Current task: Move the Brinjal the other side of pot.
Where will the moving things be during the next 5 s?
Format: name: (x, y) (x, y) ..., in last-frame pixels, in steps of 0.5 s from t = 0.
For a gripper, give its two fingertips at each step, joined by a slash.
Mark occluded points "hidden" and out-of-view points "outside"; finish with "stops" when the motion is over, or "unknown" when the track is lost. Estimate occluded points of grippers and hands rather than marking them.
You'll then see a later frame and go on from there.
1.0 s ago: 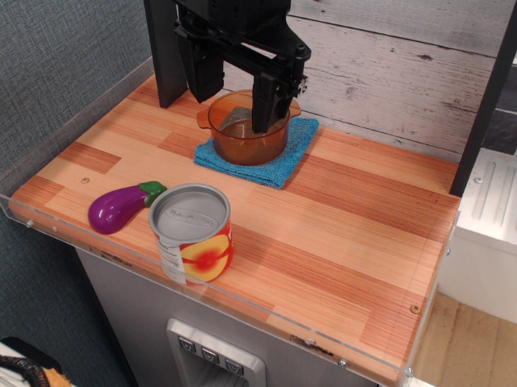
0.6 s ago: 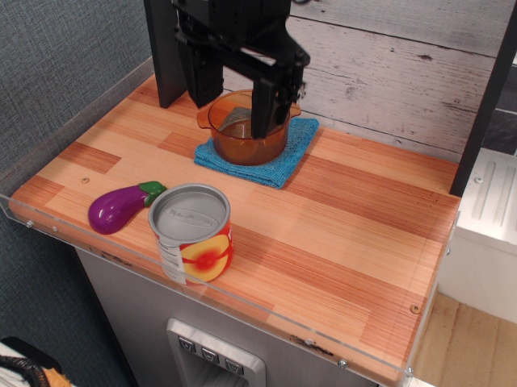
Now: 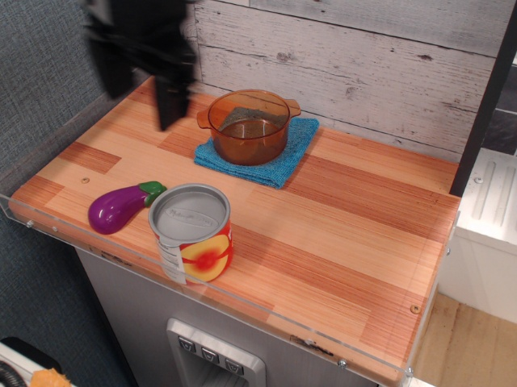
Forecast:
purple toy eggplant: (123, 206) (123, 206) (123, 206) (122, 206) (121, 205) (107, 176) (132, 120) (231, 113) (304, 137) (332, 165) (340, 179)
black robot gripper: (118, 95)/(168, 127) (88, 133)/(124, 164) (94, 170)/(122, 202) (96, 181)/(124, 211) (99, 192)/(125, 220) (84, 166)/(111, 196) (111, 114)/(141, 143) (210, 112)/(250, 135) (282, 139)/(322, 159) (308, 165)/(348, 185) (315, 176)/(356, 197)

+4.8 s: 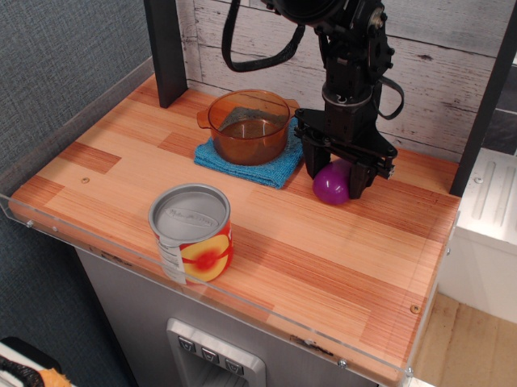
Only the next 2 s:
black robot gripper: (317, 177)/(355, 197) (314, 174)/(356, 197) (298, 154)/(343, 179) (262, 108)/(311, 134) (226, 61)/(278, 89)

